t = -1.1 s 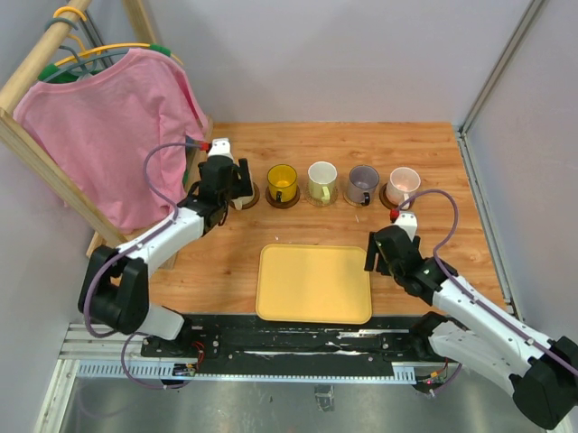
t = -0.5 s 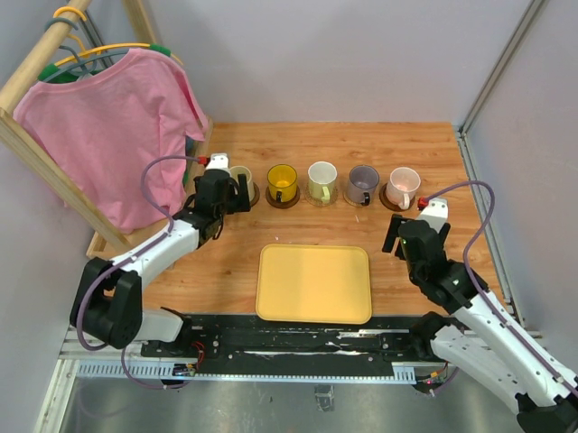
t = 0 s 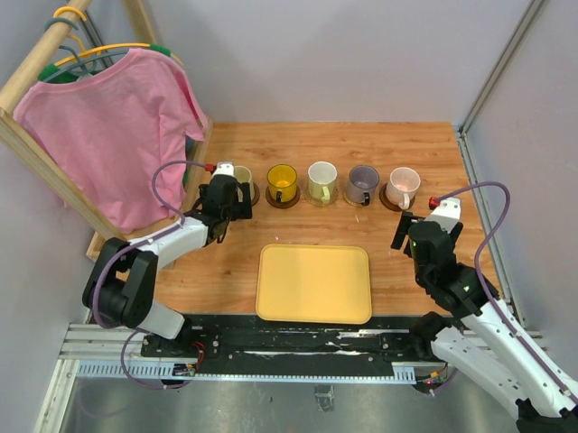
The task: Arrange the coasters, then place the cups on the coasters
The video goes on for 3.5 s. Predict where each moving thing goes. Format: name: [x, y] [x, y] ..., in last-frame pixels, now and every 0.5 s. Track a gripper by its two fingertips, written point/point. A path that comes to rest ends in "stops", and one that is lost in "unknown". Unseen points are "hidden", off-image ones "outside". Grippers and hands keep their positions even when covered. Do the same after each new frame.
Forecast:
robot's left gripper: [218, 207]/[246, 205] [214, 206]/[242, 203] [211, 207]/[239, 203] [210, 208]/[238, 204] [203, 192]/[234, 186] [187, 197]/[219, 186] [163, 207]/[195, 192] [163, 209]/[195, 195]
robot's right gripper: [403, 227]/[433, 233] [403, 228]/[433, 234] [402, 228]/[433, 234] [402, 228]/[433, 234] [411, 226]/[448, 236] [448, 221]/[479, 244] [446, 217]/[473, 241] [444, 218]/[470, 242]

